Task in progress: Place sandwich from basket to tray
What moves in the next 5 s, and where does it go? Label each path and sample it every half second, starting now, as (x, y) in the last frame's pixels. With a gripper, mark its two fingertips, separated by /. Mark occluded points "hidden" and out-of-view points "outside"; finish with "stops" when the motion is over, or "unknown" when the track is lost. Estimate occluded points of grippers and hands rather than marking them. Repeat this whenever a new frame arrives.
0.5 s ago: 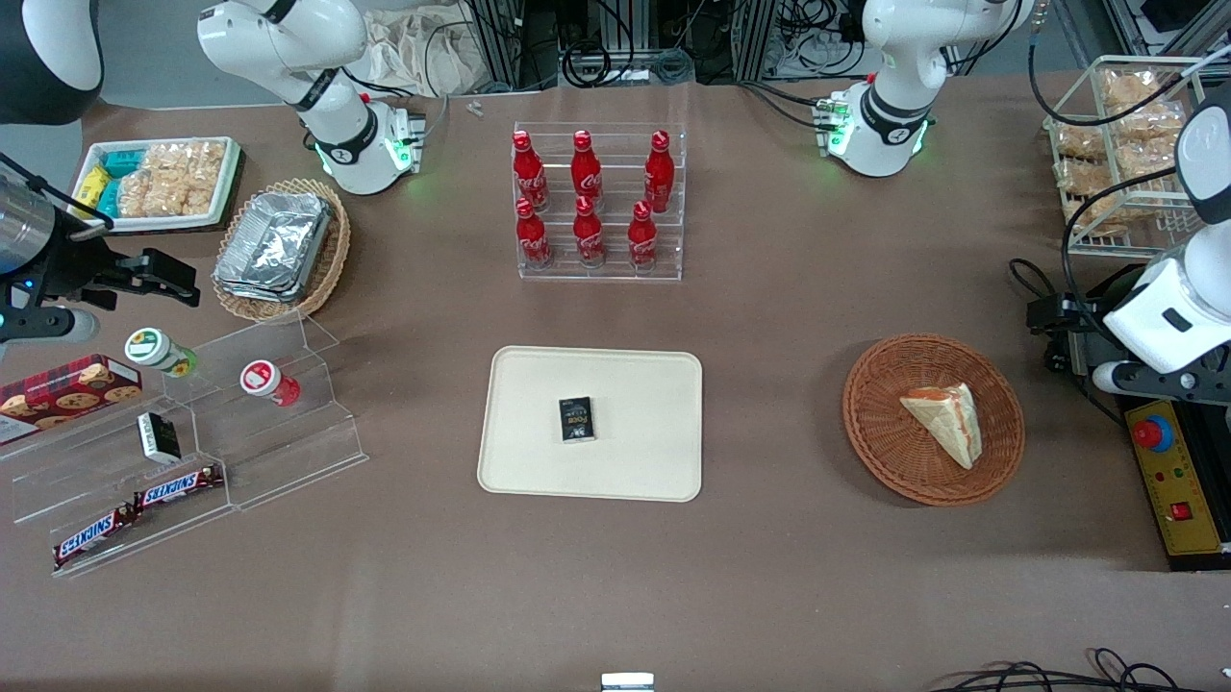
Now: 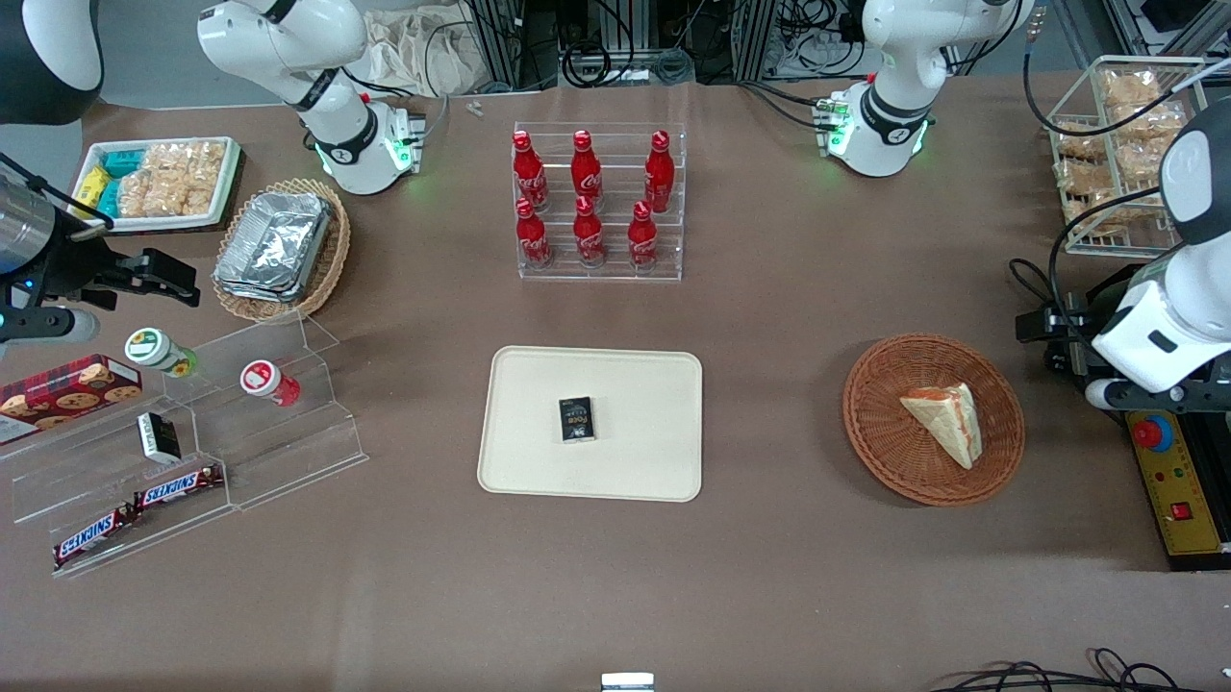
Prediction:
wrapped triangular sandwich: (946, 421) (946, 421) (946, 421) (946, 421) (946, 422) (973, 418) (954, 414) (746, 425) hidden hidden hidden
gripper: (1023, 348)/(1099, 348) (998, 399)/(1057, 374) (957, 433)/(994, 395) (941, 427)/(976, 390) (938, 434)/(960, 403) (970, 429)/(980, 413) (953, 413)/(963, 403) (743, 422)/(755, 417) (683, 433)/(694, 431) (669, 433)/(692, 430) (665, 444)/(717, 434)

